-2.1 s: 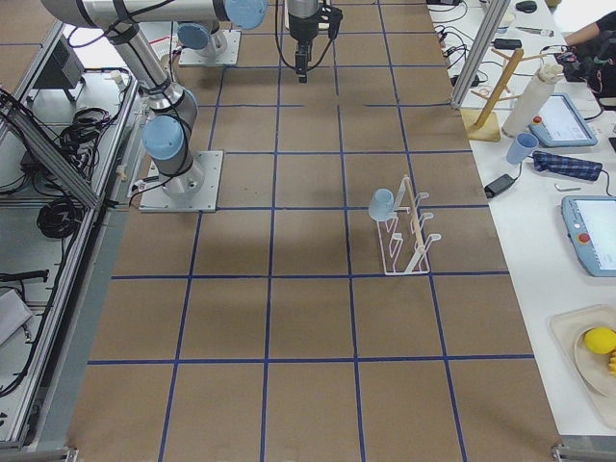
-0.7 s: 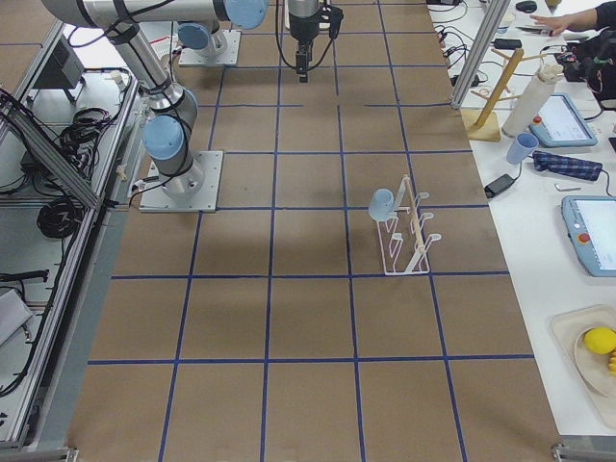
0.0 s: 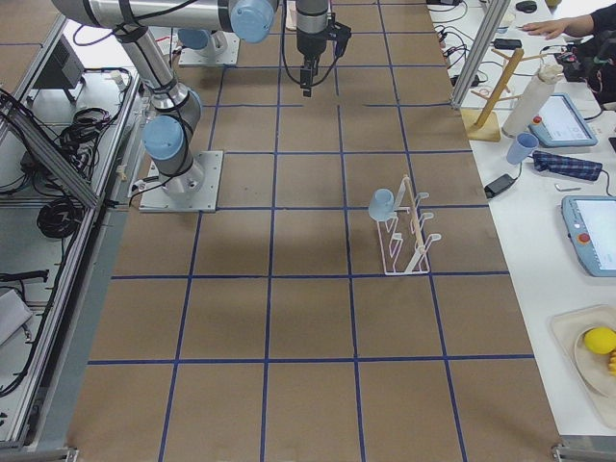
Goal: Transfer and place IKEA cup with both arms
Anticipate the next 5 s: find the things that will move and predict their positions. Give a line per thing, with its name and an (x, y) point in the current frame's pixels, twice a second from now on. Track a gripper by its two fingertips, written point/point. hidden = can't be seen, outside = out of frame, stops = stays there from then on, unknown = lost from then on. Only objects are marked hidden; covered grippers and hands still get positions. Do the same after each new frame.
robot's right gripper: (314, 75)/(307, 95) (326, 97)/(323, 118) (340, 134)/(342, 157) (351, 157)/(355, 181) (367, 174)/(373, 198) (375, 181)/(384, 204) (378, 187)/(387, 210) (378, 190)/(387, 213) (379, 194)/(386, 211) (380, 193)/(386, 208) (384, 183)/(391, 199)

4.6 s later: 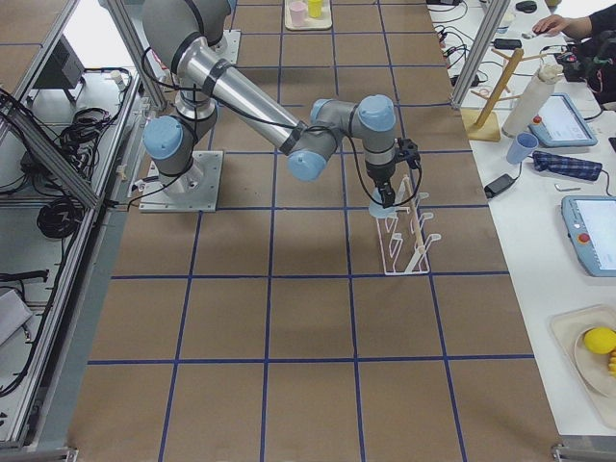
light blue cup: (382, 202) (384, 192) (382, 172) (371, 130) (359, 87) (344, 37) hidden hidden hidden hidden hidden
robot's right gripper: (380, 191)/(387, 207) (384, 182)/(392, 198) (377, 163)/(385, 178) (367, 124)/(374, 140) (358, 76)/(361, 91) (343, 26)/(344, 45) outside/(342, 9) outside/(342, 4) outside outside outside

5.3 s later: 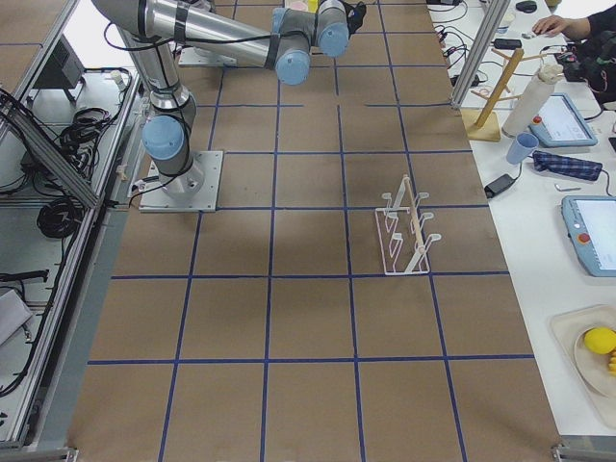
robot's left gripper: outside outside outside outside outside (318, 7)/(318, 8) (316, 11)/(316, 11) (319, 12)/(319, 13) (319, 13)/(320, 14) (320, 14)/(320, 14) (322, 4)/(323, 13)
robot's right gripper: outside outside/(331, 6) (367, 8)/(348, 31) (355, 37)/(338, 62) (338, 54)/(323, 78) (323, 68)/(316, 88) (322, 69)/(317, 88) stops

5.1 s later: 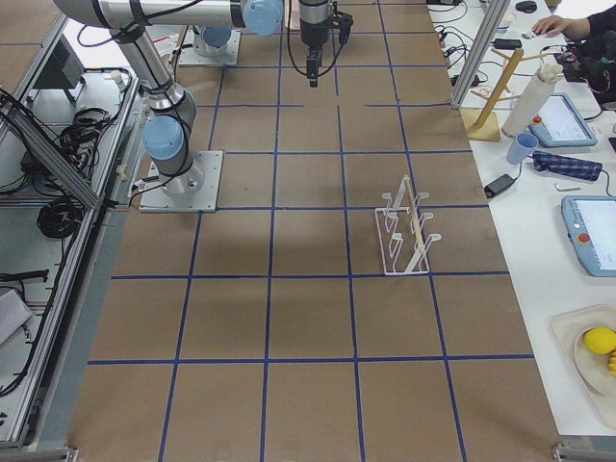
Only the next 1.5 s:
robot's left gripper: (323, 0)/(324, 11) outside/(331, 1) outside outside

